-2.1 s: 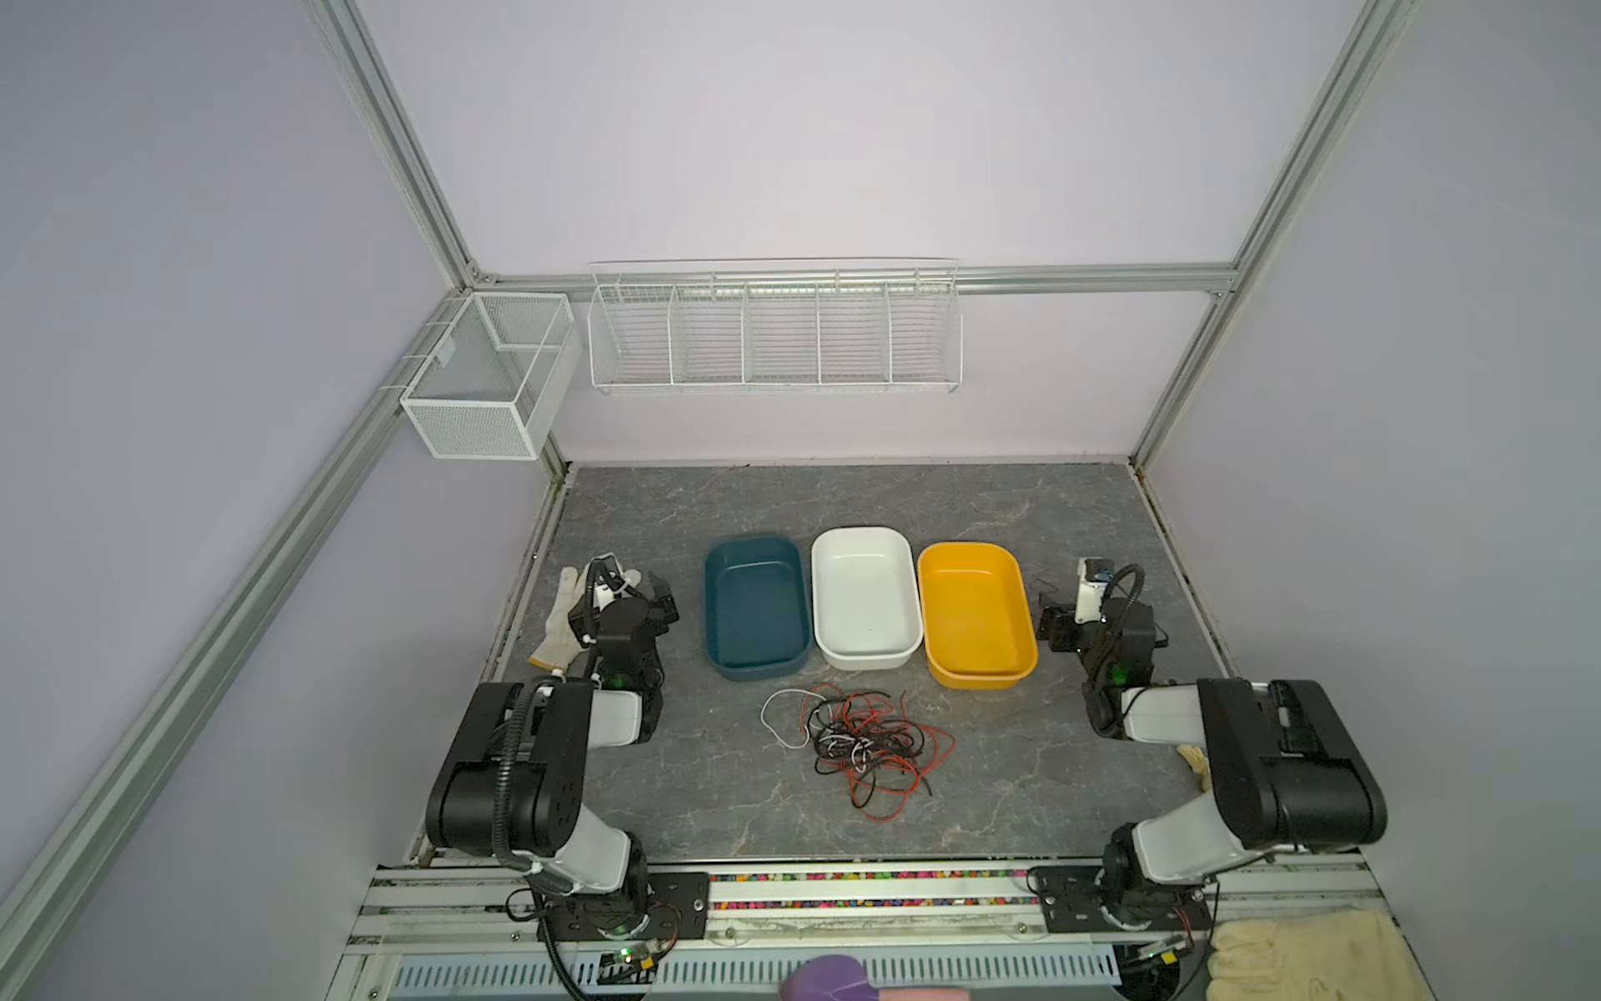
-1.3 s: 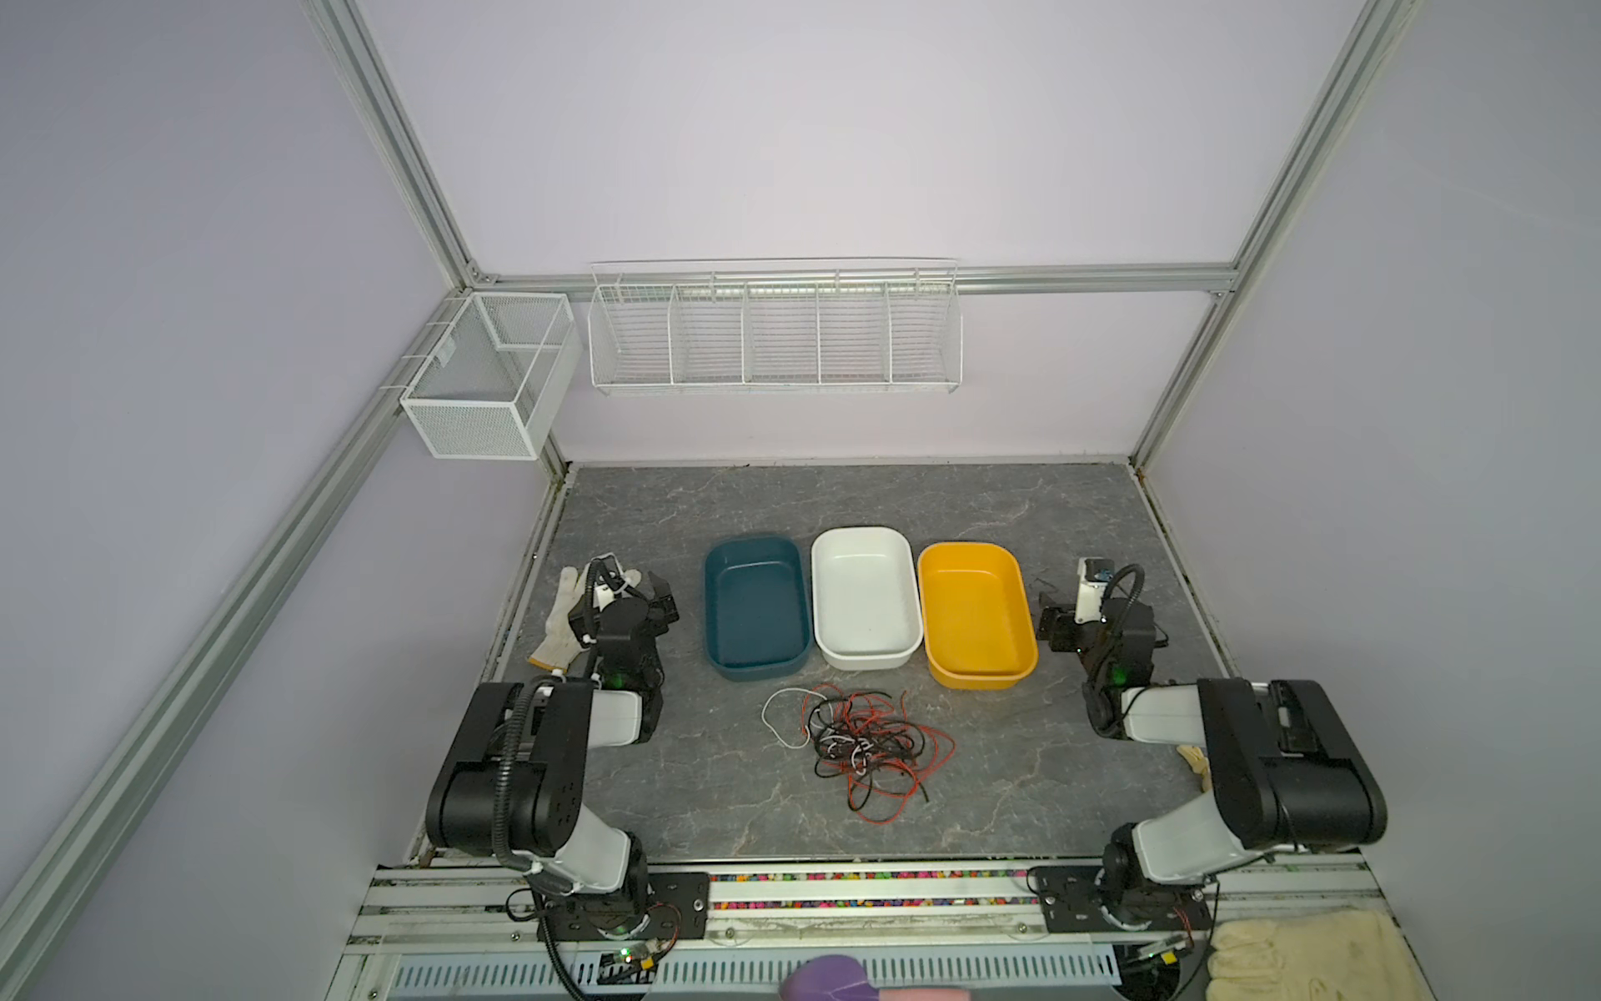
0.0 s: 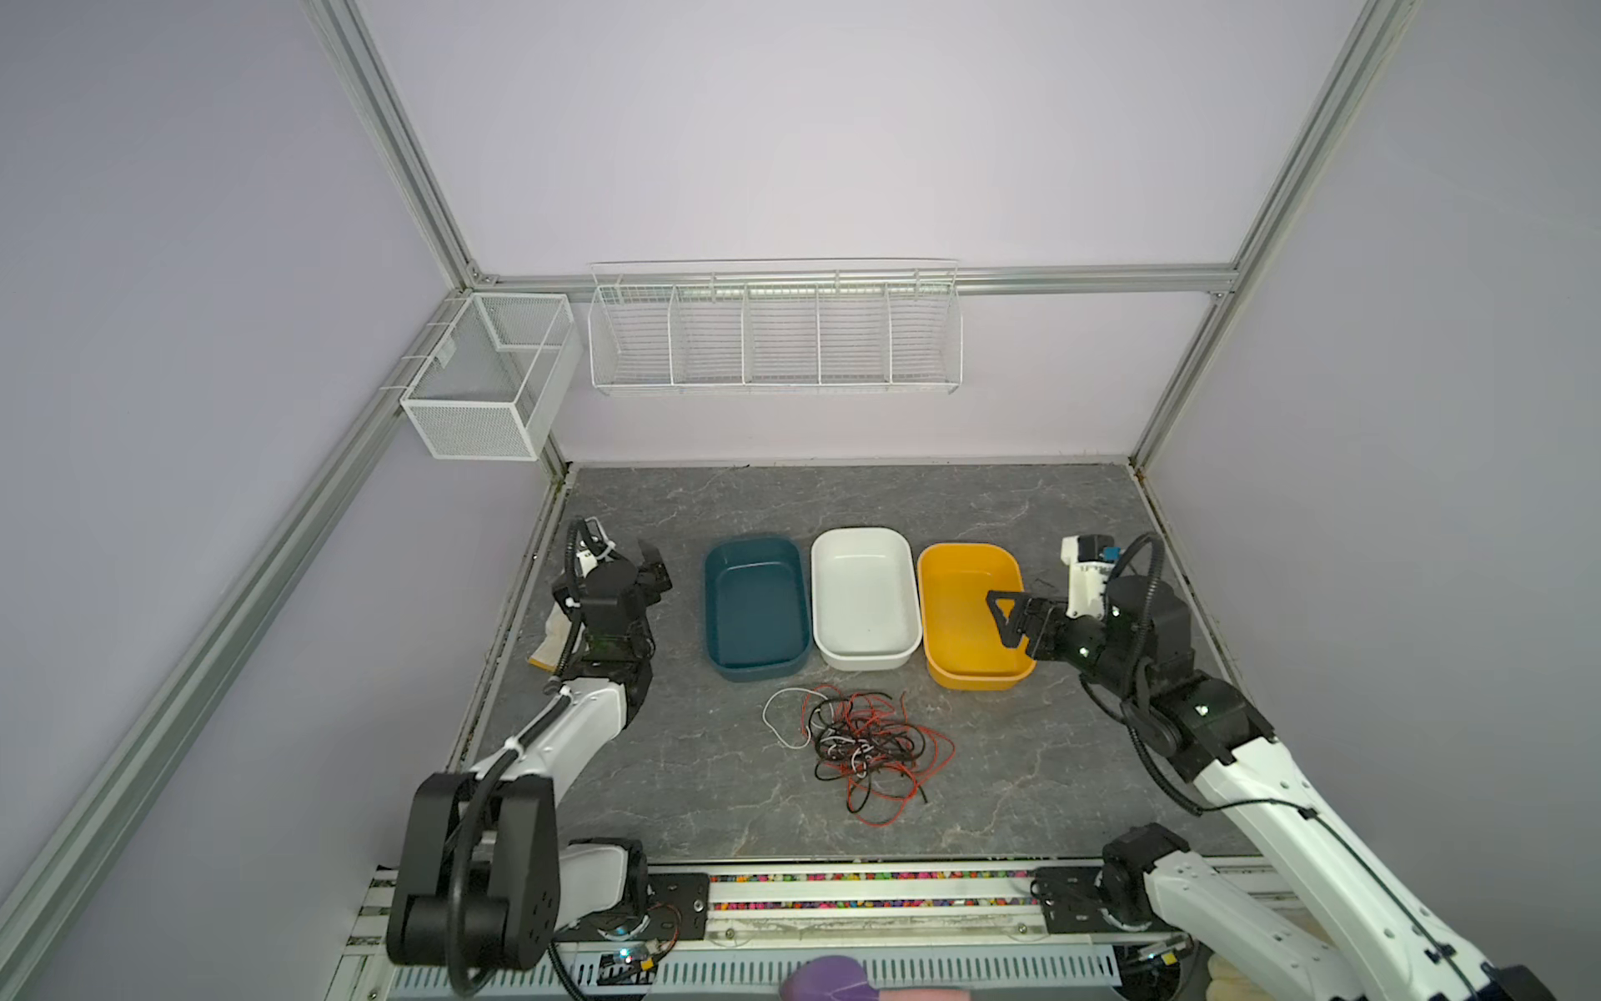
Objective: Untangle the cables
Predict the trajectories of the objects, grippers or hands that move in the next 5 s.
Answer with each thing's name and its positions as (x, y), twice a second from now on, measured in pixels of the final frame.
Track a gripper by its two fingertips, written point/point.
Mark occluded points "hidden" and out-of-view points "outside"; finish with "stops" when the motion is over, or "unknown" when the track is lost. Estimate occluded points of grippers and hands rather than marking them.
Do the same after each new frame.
black cable: (868, 736) (868, 736) (868, 736) (868, 736) (867, 736) (861, 735) (850, 729) (850, 718) (855, 703) (866, 675) (881, 649)
robot's left gripper: (574, 567)/(639, 543) (586, 577)/(645, 545) (666, 660)/(723, 635) (707, 703)/(767, 688) (745, 711)/(806, 701) (770, 720)/(828, 711) (776, 730)/(832, 720) (776, 736)/(830, 726) stops
robot's right gripper: (987, 596)/(1034, 601) (947, 732)/(1000, 718) (926, 760)/(967, 744) (908, 748)/(938, 736) (901, 734)/(917, 727) (891, 733)/(894, 731) (869, 710)/(872, 708) (859, 684)/(862, 681) (868, 663)/(872, 660) (890, 639)/(894, 636) (916, 617)/(920, 614)

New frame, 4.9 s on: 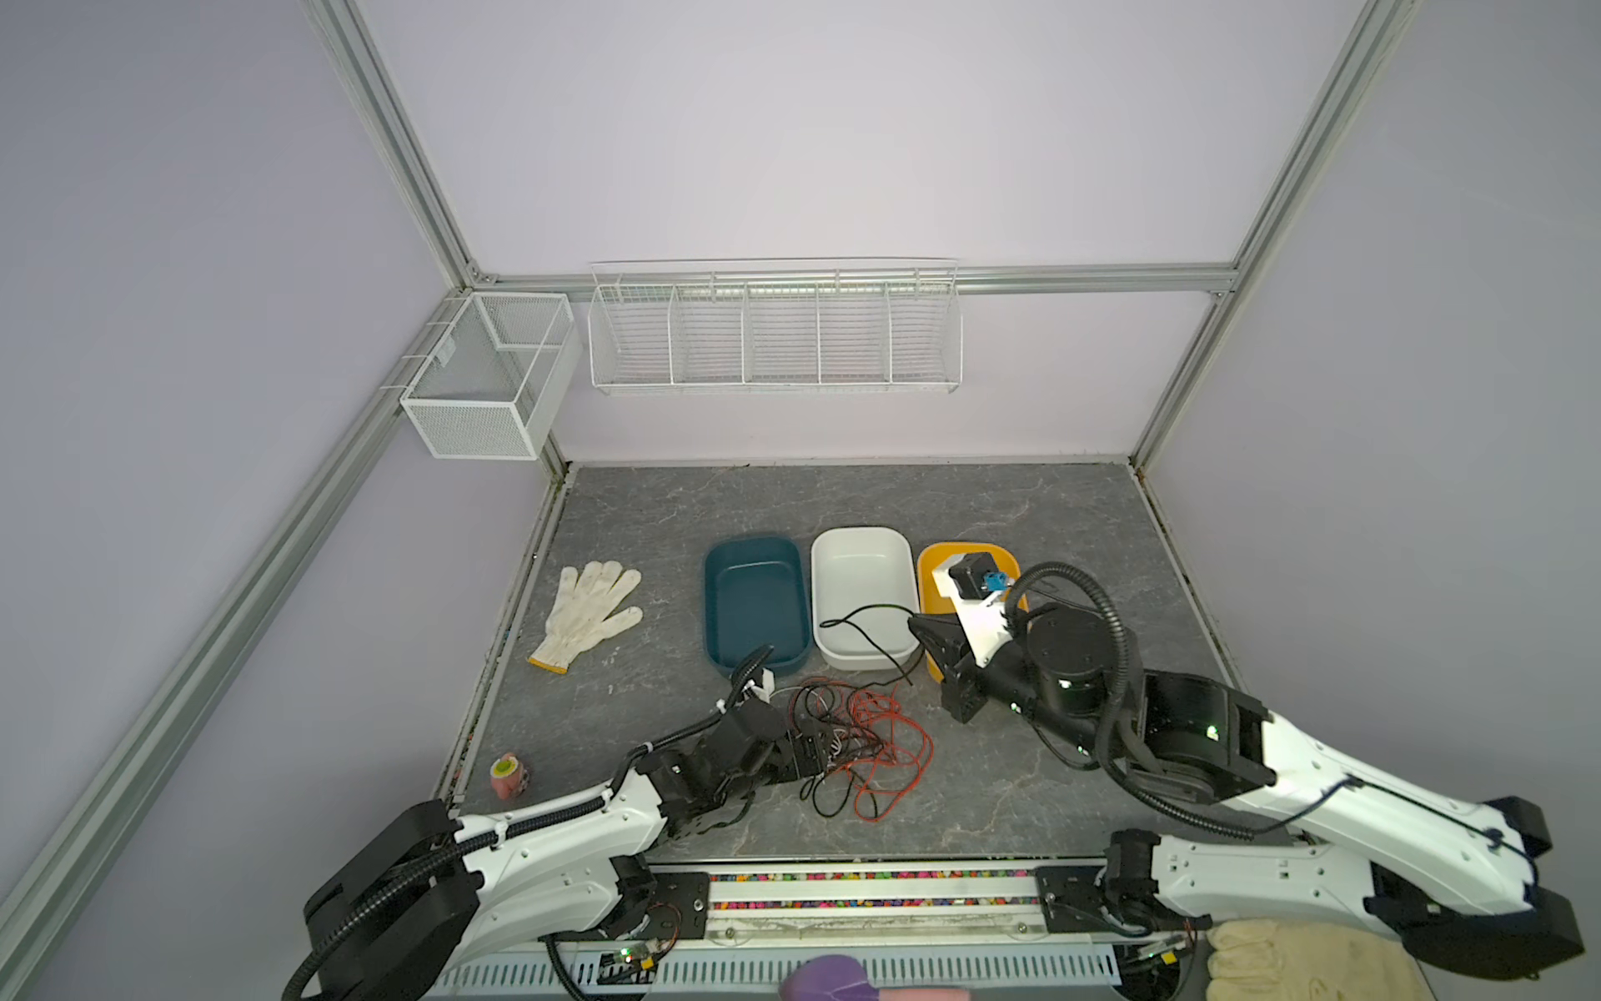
black cable: (876, 653) (901, 631) (914, 610) (909, 588) (871, 570) (866, 585) (864, 600) stops
robot's left gripper: (774, 745)/(829, 734) (774, 744)/(829, 733) (749, 694)/(810, 689) (690, 620)/(763, 618) (667, 615)/(741, 619) (647, 604)/(725, 603) (651, 604)/(729, 604) (656, 603)/(733, 605) stops
robot's right gripper: (909, 624)/(913, 621) (943, 589)/(947, 586) (974, 556)/(978, 554) (946, 534)/(949, 532) (898, 516)/(902, 515) (883, 537)/(887, 537) (879, 568)/(882, 567) (890, 600)/(893, 600) (889, 594)/(901, 594) (873, 582)/(905, 580) (859, 677)/(900, 663)

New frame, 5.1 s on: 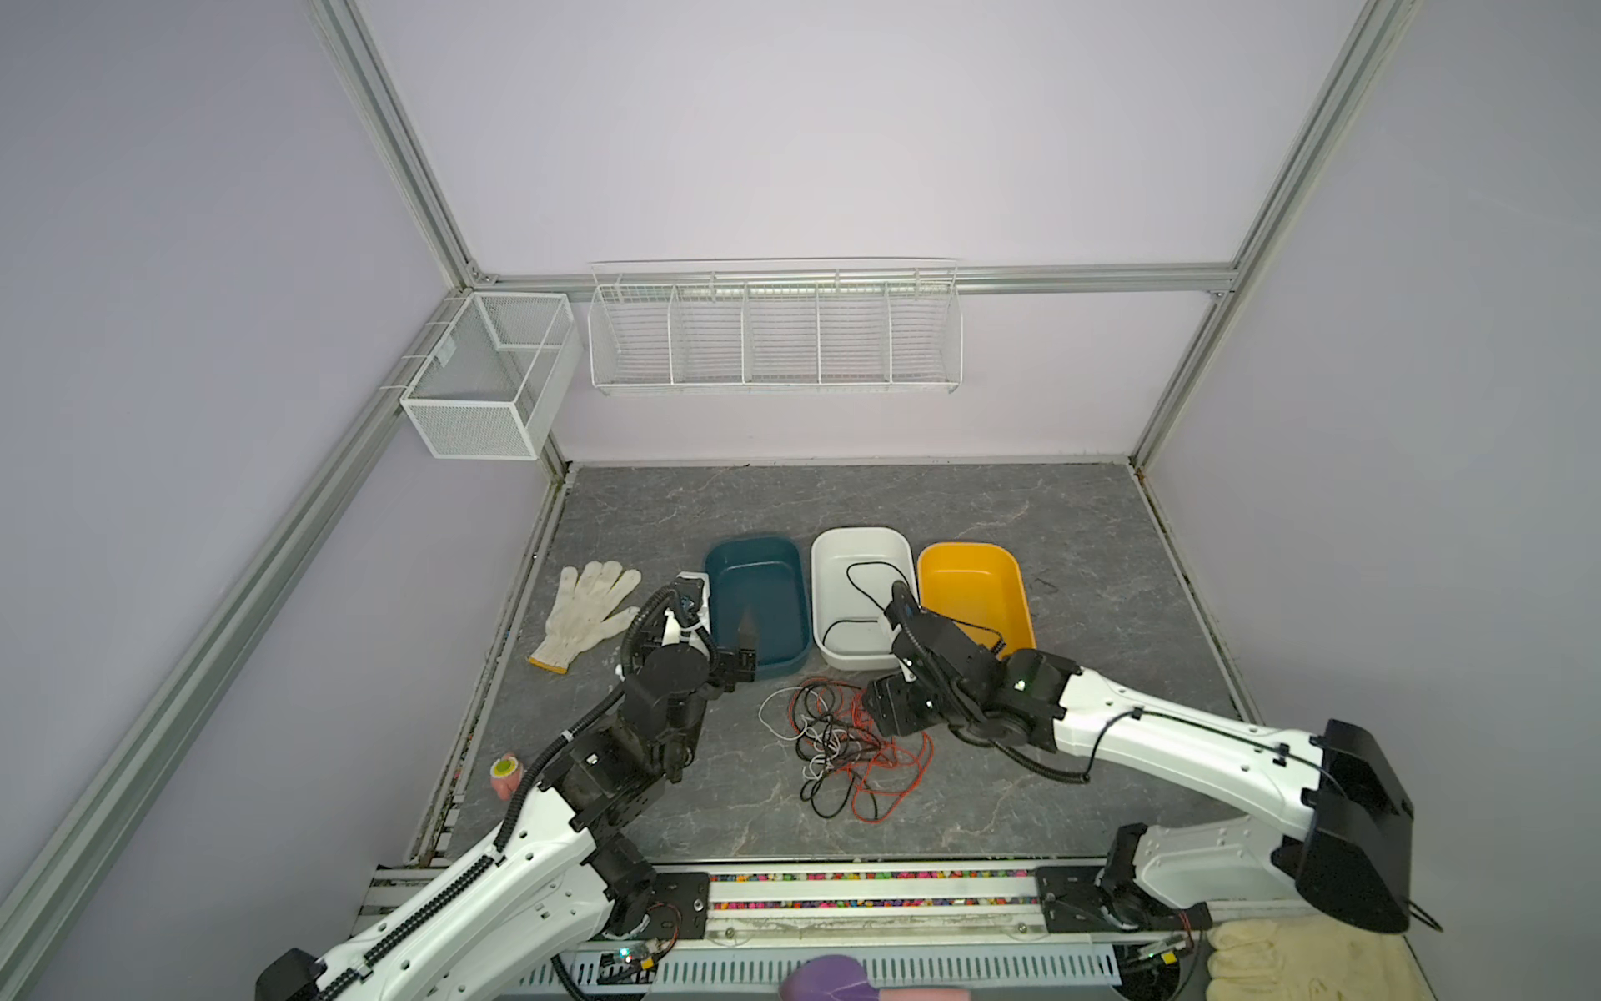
black cable: (825, 726) (825, 726) (825, 726) (825, 726) (825, 726) (825, 727) (828, 725) (836, 713) (852, 686) (880, 642) (916, 588)
robot's left gripper: (670, 604)/(745, 611) (689, 614)/(760, 627) (690, 614)/(761, 628) (690, 614)/(761, 628) (690, 614)/(761, 628) (690, 614)/(761, 628) (737, 628)/(800, 663) (762, 642)/(818, 690) (769, 646)/(823, 696) (777, 651)/(829, 703) (780, 654)/(831, 706)
robot's right gripper: (863, 702)/(904, 688) (864, 748)/(903, 730) (853, 754)/(886, 735) (838, 759)/(870, 743) (811, 755)/(842, 745) (812, 762)/(833, 757) (826, 748)/(829, 747) (846, 717)/(849, 716) (883, 683)/(886, 681) (922, 641)/(926, 639) (945, 592)/(949, 591)

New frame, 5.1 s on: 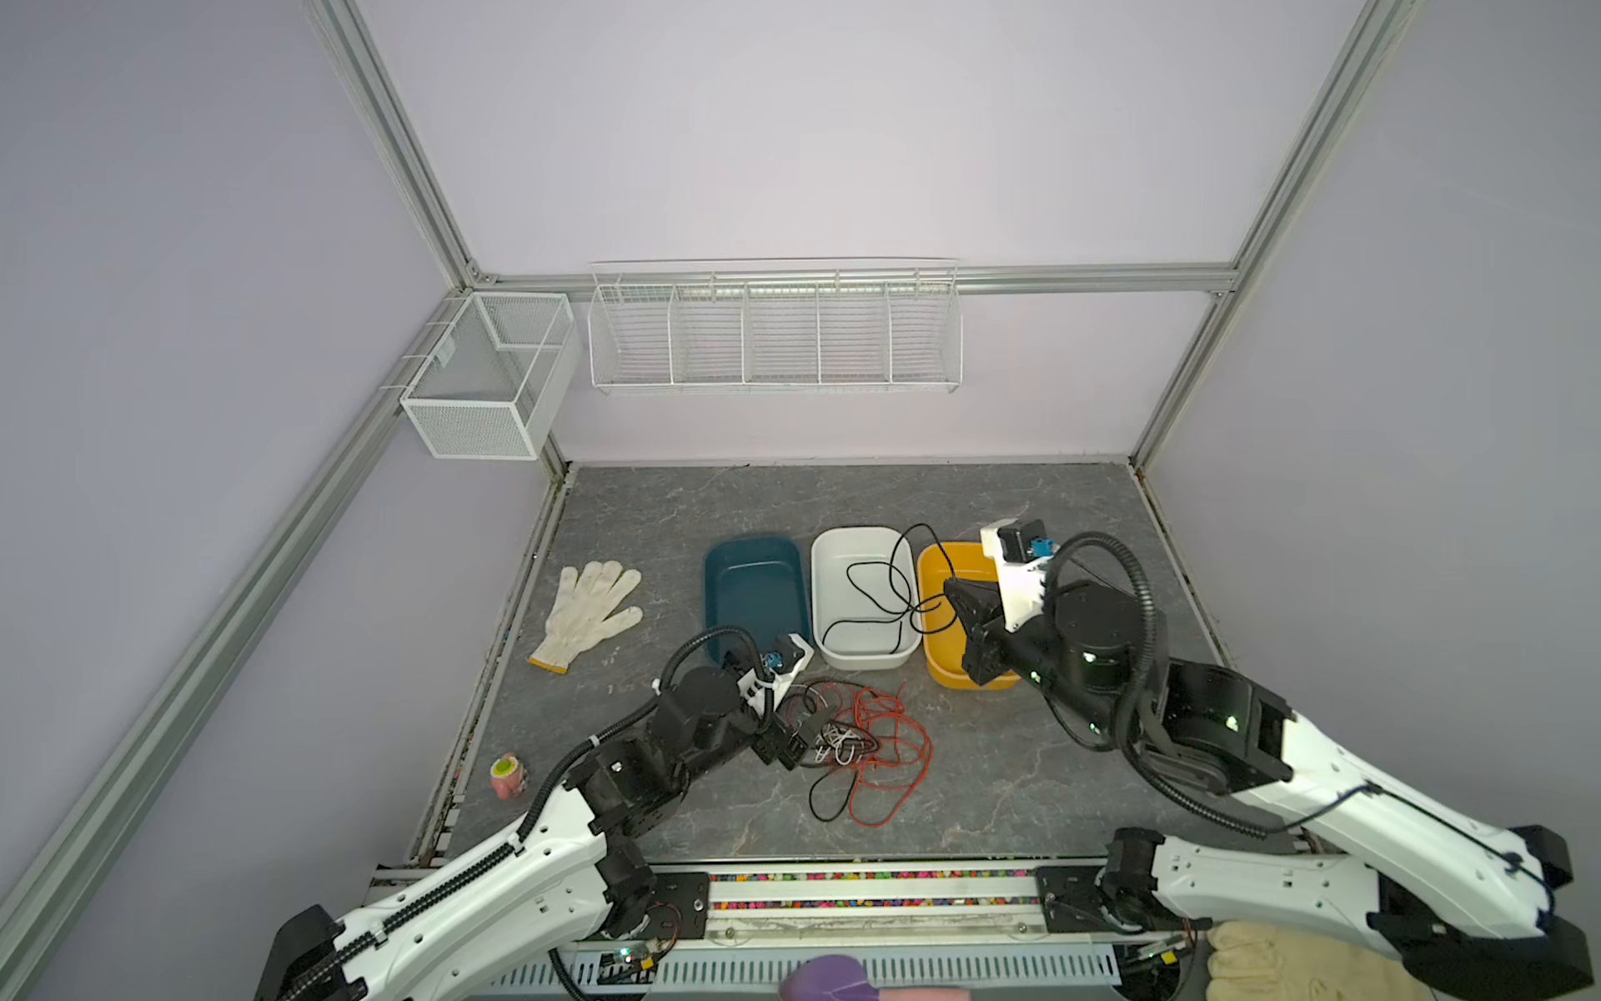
black cable: (921, 581) (883, 568) (872, 585) (867, 599) stops
robot's left gripper: (780, 654)/(831, 707) (782, 655)/(832, 709) (800, 676)/(841, 740) (795, 672)/(835, 738) (795, 672)/(836, 738) (795, 672)/(836, 738) (792, 668)/(835, 733) (778, 652)/(830, 708) (765, 647)/(830, 671) (776, 701)/(830, 709) (796, 726)/(844, 738)
robot's right gripper: (944, 586)/(948, 584) (901, 561)/(904, 560) (878, 563)/(881, 562) (869, 580)/(872, 580) (870, 601)/(872, 601) (869, 606)/(874, 606) (868, 600)/(882, 601) (879, 594)/(914, 590) (923, 665)/(972, 647) (950, 715)/(1000, 699) (948, 718)/(999, 704)

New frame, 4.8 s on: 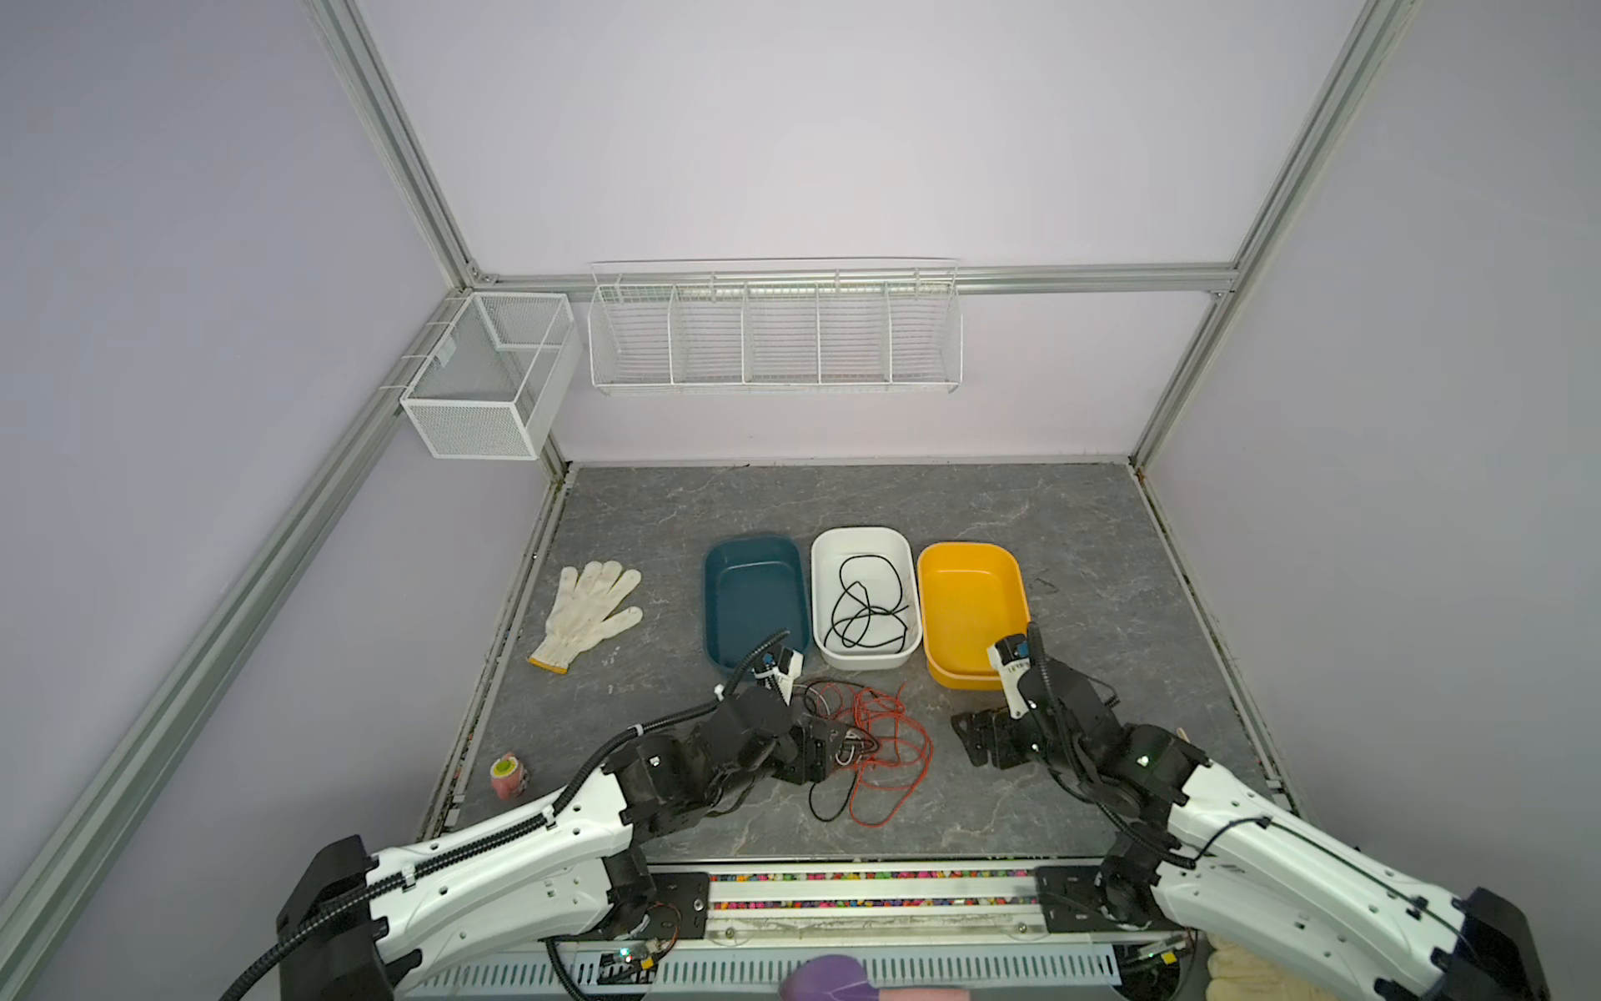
white cable: (841, 743) (841, 743) (841, 743) (841, 743) (841, 743) (841, 743) (841, 743) (847, 741) (848, 733) (847, 718) (844, 699)
robot's left gripper: (791, 719)/(842, 730) (802, 735)/(844, 750) (817, 734)/(847, 746) (829, 736)/(844, 742) (834, 735)/(841, 738) (833, 733)/(847, 739) (838, 744)/(847, 748) (845, 742)/(847, 743) (852, 717)/(854, 718) (849, 683)/(851, 684) (843, 646)/(845, 646)
robot's right gripper: (952, 721)/(1003, 708) (940, 720)/(990, 706) (937, 722)/(987, 706) (935, 725)/(985, 709) (927, 731)/(976, 712) (910, 753)/(957, 726) (910, 750)/(958, 723) (909, 752)/(957, 723) (904, 757)/(951, 726) stops

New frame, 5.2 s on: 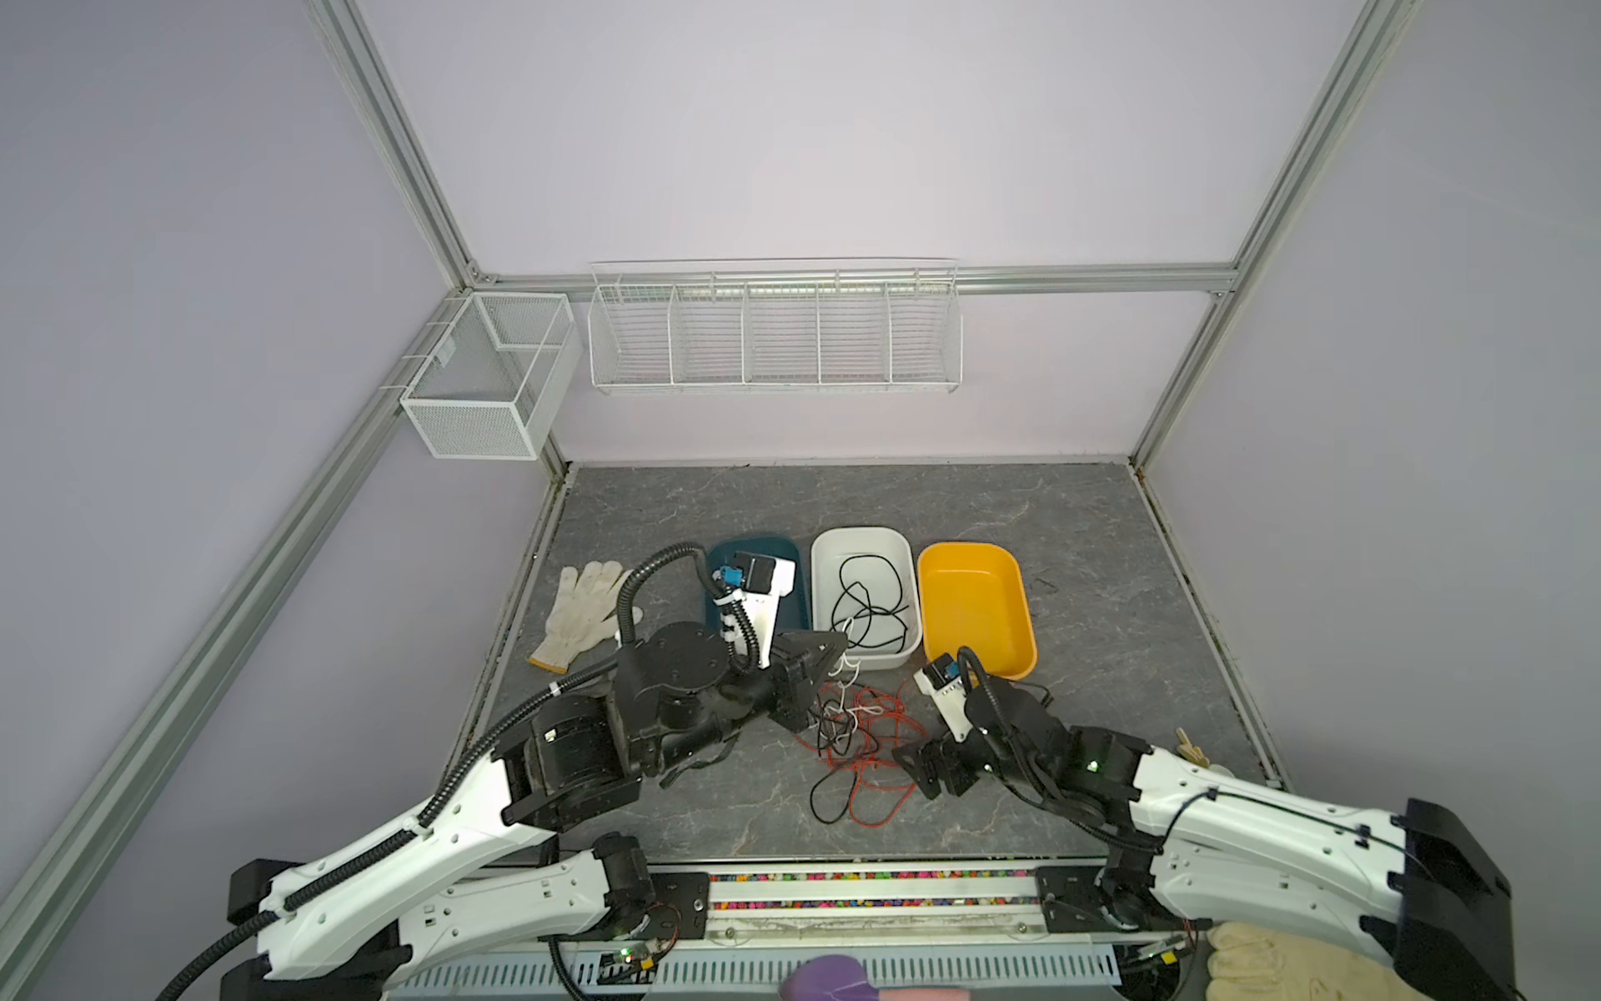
white cable: (843, 693) (850, 673) (853, 662) (845, 645) (829, 629) (831, 622) (839, 618) (842, 615) (836, 579) (813, 524) (783, 551)
robot's left gripper: (842, 639)/(845, 639) (853, 620)/(855, 621) (851, 611)/(853, 612) (841, 595)/(843, 596) (817, 569)/(819, 569) (833, 566)/(835, 567) (841, 566)/(843, 566) (838, 565)/(840, 565) (823, 554)/(825, 555) (771, 492)/(773, 493) (788, 509)/(791, 510)
robot's right gripper: (893, 755)/(936, 721) (842, 754)/(882, 716) (844, 725)/(862, 715) (865, 733)/(874, 729) (890, 742)/(896, 739) (869, 744)/(889, 729) (855, 750)/(872, 736) (850, 742)/(858, 735) (853, 739)/(855, 737) (864, 747)/(866, 745) (905, 719)/(936, 700)

